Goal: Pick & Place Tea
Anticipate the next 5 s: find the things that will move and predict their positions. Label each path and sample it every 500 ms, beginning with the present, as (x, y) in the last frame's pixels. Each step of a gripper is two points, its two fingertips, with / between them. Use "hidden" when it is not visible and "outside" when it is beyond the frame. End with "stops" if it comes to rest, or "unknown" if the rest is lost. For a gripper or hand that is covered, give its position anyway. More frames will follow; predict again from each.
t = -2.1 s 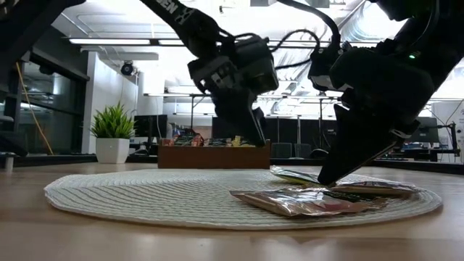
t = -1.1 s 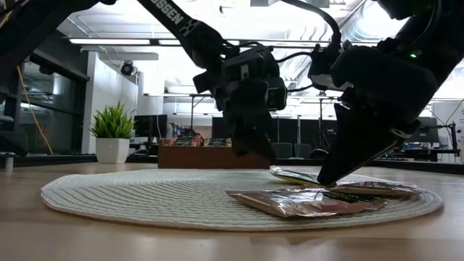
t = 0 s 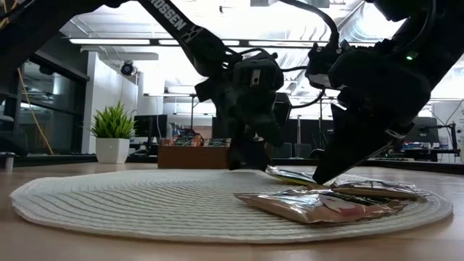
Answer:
green and yellow tea packet: (294, 177) (280, 172) (278, 165) (272, 156) (265, 117) (250, 115) (248, 126) (249, 131) (251, 130) (251, 138) (252, 149)
robot's left gripper: (272, 171)/(279, 145) (276, 170)/(282, 145) (277, 155)/(278, 153) (273, 155)/(273, 155) (259, 106)/(259, 106) (248, 105)/(248, 105) (249, 121)/(249, 121) (249, 123)/(249, 123) (250, 122)/(250, 122) (249, 136)/(249, 136) (249, 136)/(249, 134)
robot's right gripper: (316, 180)/(316, 180) (304, 175)/(304, 175) (305, 175)/(305, 175) (316, 128)/(316, 128) (348, 85)/(348, 85) (345, 86)/(345, 86) stops

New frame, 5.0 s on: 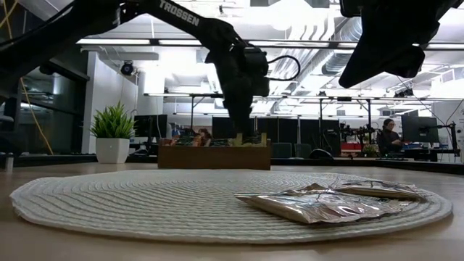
robot's left gripper: (249, 136)/(249, 134) (249, 114)/(249, 112) (250, 89)/(247, 85) (285, 59)/(282, 51) (275, 90)/(275, 78) (262, 84)/(264, 76) (387, 18)/(387, 17) (439, 76)/(439, 76) (301, 128)/(301, 128) (276, 144)/(276, 144) (283, 153)/(283, 153)
robot's right gripper: (343, 86)/(343, 86) (343, 86)/(343, 86) (368, 76)/(368, 76) (406, 97)/(406, 98) (436, 108)/(436, 108) (426, 108)/(426, 108) (428, 87)/(428, 87) outside (448, 36)/(448, 36) (437, 45)/(437, 45) (429, 58)/(429, 58)

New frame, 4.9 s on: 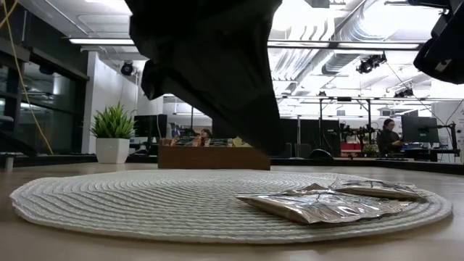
brown foil tea packet: (320, 206) (362, 210) (383, 212) (383, 212) (383, 212) (392, 213) (411, 215) (415, 214) (400, 144) (357, 96) (299, 93)
brown foil tea packet: (378, 190) (383, 190) (387, 191) (387, 191) (387, 191) (389, 191) (393, 190) (382, 188) (371, 188) stops
robot's left gripper: (279, 141)/(279, 141) (307, 233)/(307, 233) outside outside outside outside (351, 258)/(351, 258) (332, 210)/(332, 210) (203, 87)/(203, 87) (165, 105)/(165, 105) (199, 117)/(199, 117)
robot's right gripper: (432, 57)/(432, 57) (429, 55)/(429, 55) (442, 80)/(438, 92) (419, 138)/(414, 172) (400, 179)/(400, 210) (397, 182)/(398, 211) (394, 197)/(394, 200) (392, 197)/(392, 198) (392, 149)/(392, 149) (354, 65)/(354, 65) (301, 59)/(301, 59)

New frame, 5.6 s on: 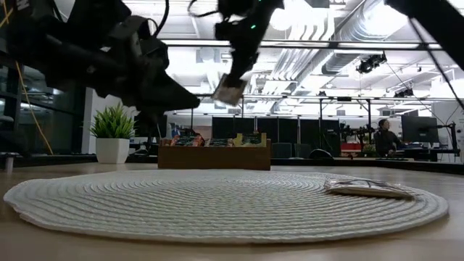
brown foil tea packet: (230, 89) (226, 107) (222, 124) (220, 139) (222, 147) (224, 152) stops
robot's left gripper: (200, 98)/(200, 98) (189, 104)/(189, 104) (189, 104)/(189, 104) (189, 104)/(189, 104) (188, 103)/(188, 103) (189, 103)/(189, 103) (193, 102)/(193, 102) (219, 94)/(219, 94) (282, 100)/(282, 100) (353, 102)/(353, 102) (380, 131)/(380, 131)
robot's right gripper: (232, 83)/(232, 83) (223, 120)/(223, 120) (216, 125)/(216, 125) (219, 132)/(219, 132) (223, 139)/(223, 138) (226, 119)/(226, 118) (259, 68)/(260, 71) (307, 73)/(308, 78) (339, 92)/(337, 97) (360, 96)/(356, 102) (368, 96)/(361, 102)

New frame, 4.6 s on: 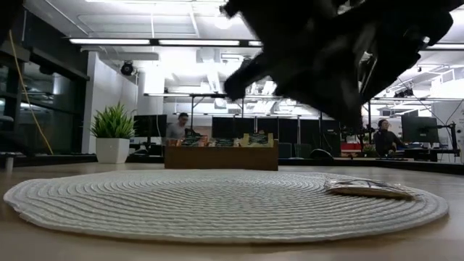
brown foil tea packet: (370, 188) (370, 188) (383, 186) (382, 184) (378, 183) stops
round white woven placemat: (226, 205) (226, 205) (235, 208) (236, 208) (234, 207) (233, 207) (233, 207) (233, 207) (229, 209) (229, 209) (222, 209)
robot's left gripper: (371, 108)/(371, 108) (377, 141)/(377, 141) (382, 190)/(382, 190) (381, 204)/(381, 204) (377, 208)/(377, 208) (376, 209)/(376, 209) (376, 210)/(376, 210) (376, 210)/(376, 210) (376, 210)/(376, 210) (377, 209)/(377, 209) (363, 108)/(363, 108)
robot's right gripper: (364, 98)/(359, 104) (368, 96)/(362, 102) (367, 96)/(361, 102) (382, 77)/(374, 90) (381, 107)/(372, 122) (386, 142)/(368, 170) (378, 141)/(360, 168) (407, 161)/(379, 188) (390, 166)/(378, 179) (388, 172)/(387, 172) (388, 175)/(388, 175)

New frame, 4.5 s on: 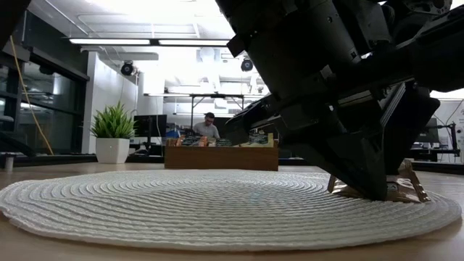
green and yellow tea packet: (258, 149) (258, 149) (258, 149) (258, 149) (258, 149) (258, 149) (258, 149) (258, 149) (260, 149) (268, 150) (268, 150)
brown foil tea packet: (377, 181) (378, 179) (385, 175) (344, 119) (273, 76) (234, 96) (225, 121) (223, 124) (228, 137) (234, 147) (234, 147)
wooden tea box: (221, 157) (221, 157) (221, 157) (221, 157) (221, 157) (221, 157) (221, 157) (221, 157) (223, 157) (233, 157) (233, 157)
robot's left gripper: (377, 209)/(377, 209) (363, 108)/(363, 108) (211, 81)/(211, 81) (198, 89)/(198, 89) (151, 68)/(151, 68) (152, 53)/(152, 53) (152, 39)/(152, 39) (139, 11)/(139, 11) (123, 4)/(123, 4) (114, 8)/(114, 8) (114, 9)/(114, 9)
robot's right gripper: (388, 172)/(387, 172) (388, 175)/(388, 175) (396, 177)/(396, 177) (369, 122)/(369, 122) (276, 59)/(276, 59) (242, 91)/(242, 91) (235, 113)/(235, 113) (232, 114)/(232, 114) (239, 131)/(239, 131) (241, 136)/(241, 136) (241, 121)/(241, 121)

